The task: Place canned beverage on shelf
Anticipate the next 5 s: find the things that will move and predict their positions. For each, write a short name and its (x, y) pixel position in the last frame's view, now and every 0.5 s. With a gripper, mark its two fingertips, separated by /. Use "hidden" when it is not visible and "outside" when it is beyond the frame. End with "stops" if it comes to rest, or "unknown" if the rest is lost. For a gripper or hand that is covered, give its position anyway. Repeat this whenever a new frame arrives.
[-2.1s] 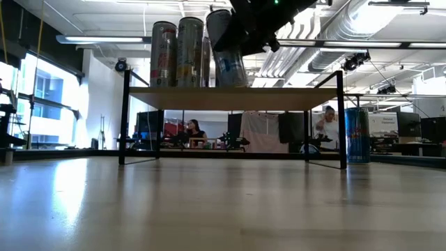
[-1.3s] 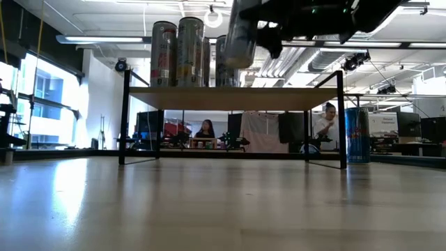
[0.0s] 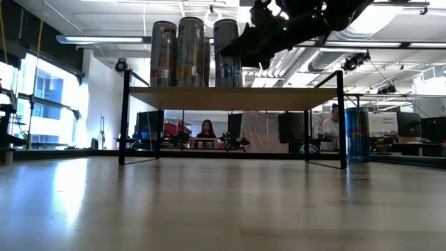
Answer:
robot's right gripper: (222, 55)/(226, 64) (227, 42)/(224, 55) (227, 46)/(224, 61) (226, 52)/(225, 65) (230, 45)/(229, 62) (255, 38)/(252, 55) (251, 14)/(256, 45) (249, 17)/(270, 41) (231, 31)/(260, 40) (220, 41)/(250, 51) (216, 50)/(245, 60)

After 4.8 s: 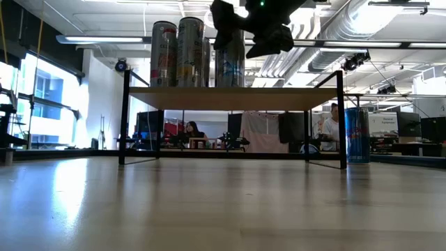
silver Celsius can with blue label: (231, 55) (233, 55) (234, 56) (234, 56) (220, 51) (237, 54) (238, 51) (228, 53) (225, 55) stops
robot's right gripper: (216, 47)/(246, 57) (218, 54)/(247, 63) (218, 56)/(243, 65) (222, 57)/(239, 64) (208, 57)/(221, 63) (226, 56)/(234, 63) (228, 45)/(234, 56) (219, 46)/(225, 57) (213, 51)/(220, 62) stops

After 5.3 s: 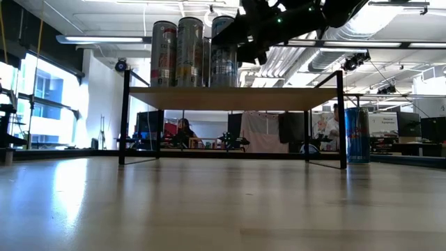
robot's right gripper: (213, 43)/(222, 58) (230, 43)/(237, 57) (265, 30)/(270, 50) outside/(281, 26) (275, 7)/(287, 36) (330, 67)/(360, 70) (336, 97)/(367, 97) (346, 119)/(380, 118) (341, 122)/(373, 123) (343, 122)/(375, 123) (343, 127)/(371, 127)

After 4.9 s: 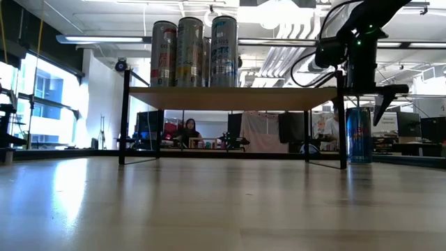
blue Red Bull can: (360, 135) (359, 135) (349, 112) (323, 55) (278, 33) (266, 45) (264, 59) (261, 65) stops
robot's right gripper: (342, 126)/(373, 127) (344, 127)/(364, 128) (346, 118)/(365, 118) (316, 50)/(331, 56) (274, 15)/(286, 24) (259, 37)/(272, 43) (253, 49)/(267, 55) (250, 58)/(264, 63) stops

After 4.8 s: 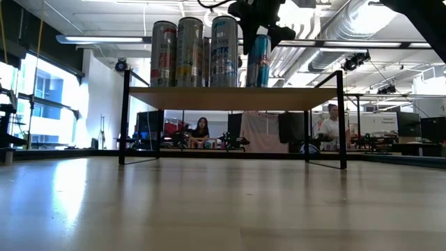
robot's right gripper: (247, 56)/(261, 62) (249, 56)/(264, 62) (248, 56)/(264, 62) (245, 55)/(261, 62) (241, 53)/(256, 60) (244, 45)/(258, 54) (251, 15)/(263, 26) outside outside outside outside

